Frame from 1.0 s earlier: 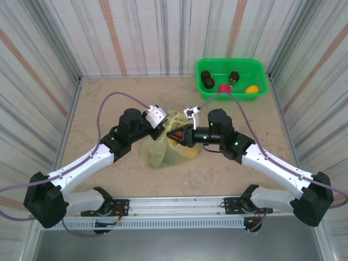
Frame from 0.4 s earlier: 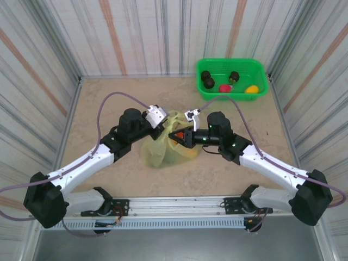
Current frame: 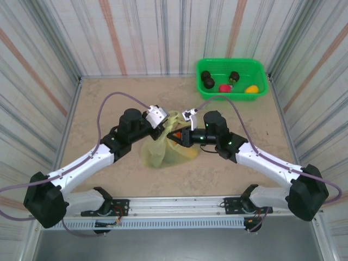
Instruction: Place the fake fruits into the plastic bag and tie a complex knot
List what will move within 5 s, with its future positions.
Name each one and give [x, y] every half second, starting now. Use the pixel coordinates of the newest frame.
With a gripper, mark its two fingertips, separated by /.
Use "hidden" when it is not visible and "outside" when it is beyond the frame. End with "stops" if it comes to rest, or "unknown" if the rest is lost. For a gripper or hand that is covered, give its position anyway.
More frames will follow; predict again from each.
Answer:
yellow plastic bag of fake fruits: [170, 141] [170, 141] [170, 141] [172, 141] [174, 138] [179, 137] [187, 138] stops
robot's left gripper: [168, 118]/[168, 118] [170, 119]/[170, 119] [168, 118]/[168, 118] [159, 112]/[159, 112] [157, 110]/[157, 110] [156, 110]/[156, 110] [153, 111]/[153, 111] [145, 109]/[145, 109] [143, 111]/[143, 111] [136, 103]/[156, 111] [118, 104]/[141, 114]
robot's right gripper: [168, 136]/[170, 135] [167, 133]/[168, 132] [171, 135]/[171, 135] [186, 141]/[186, 141] [198, 127]/[198, 127] [209, 123]/[209, 123] [228, 131]/[228, 131] [227, 132]/[227, 132] [221, 128]/[221, 128] [207, 124]/[228, 125] [216, 113]/[239, 110]

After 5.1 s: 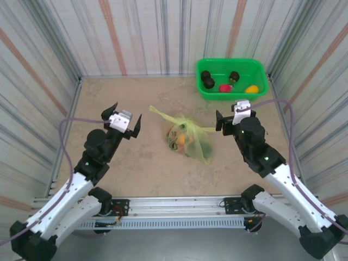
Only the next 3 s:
robot's left gripper: [119, 105]/[141, 115] [101, 115]/[120, 117] [103, 120]/[122, 121] [108, 122]/[126, 123] stops
robot's right gripper: [217, 112]/[241, 108] [240, 122]/[259, 125] [238, 120]/[256, 124] [233, 120]/[250, 122] stops

